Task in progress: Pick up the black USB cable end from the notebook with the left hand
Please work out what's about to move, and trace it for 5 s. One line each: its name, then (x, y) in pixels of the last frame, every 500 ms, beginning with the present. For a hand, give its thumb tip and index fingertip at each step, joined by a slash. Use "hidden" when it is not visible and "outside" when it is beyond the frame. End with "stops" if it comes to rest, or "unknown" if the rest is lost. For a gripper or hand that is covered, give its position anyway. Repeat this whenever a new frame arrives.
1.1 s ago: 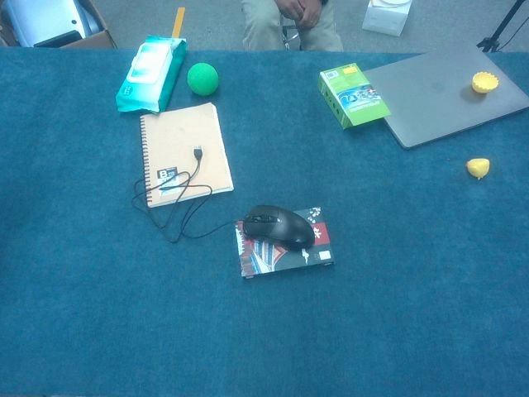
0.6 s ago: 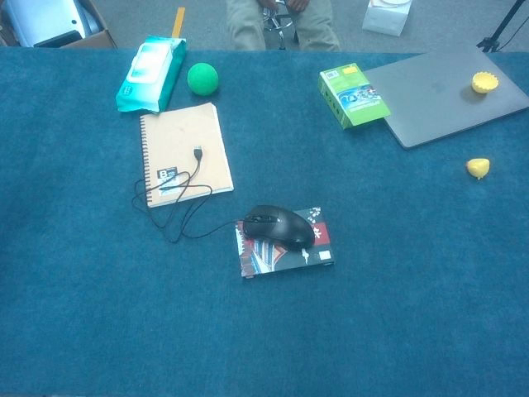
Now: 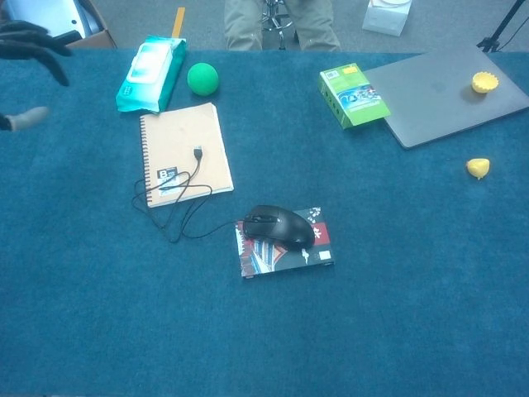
black USB cable end: (198, 153) (198, 153) (198, 153) (198, 153) (198, 153) (197, 153) (194, 153) (188, 156) (187, 156) (184, 146) (171, 133)
left robot hand: (47, 112)/(67, 84) (121, 128)/(143, 111) (156, 146)/(182, 135) (170, 149)/(195, 141) (183, 151)/(206, 145) (186, 154)/(205, 149) (184, 157)/(199, 152) (183, 158)/(192, 155) (183, 159)/(190, 156) (181, 150)/(188, 145) (168, 138)/(177, 131)

